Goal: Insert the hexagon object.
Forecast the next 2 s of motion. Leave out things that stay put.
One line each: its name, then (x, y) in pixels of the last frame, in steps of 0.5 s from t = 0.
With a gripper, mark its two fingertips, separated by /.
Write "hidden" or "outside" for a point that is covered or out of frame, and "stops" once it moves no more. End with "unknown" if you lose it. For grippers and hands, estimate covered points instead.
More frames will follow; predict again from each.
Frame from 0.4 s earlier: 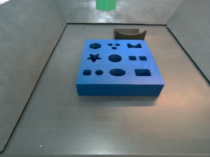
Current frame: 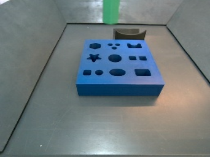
green hexagonal peg: (111, 4) (112, 19) (98, 28) (95, 36) (94, 44)
gripper: outside (119, 14)/(107, 14) (102, 26)/(91, 25) (100, 32)/(89, 32) (99, 42)/(88, 42)

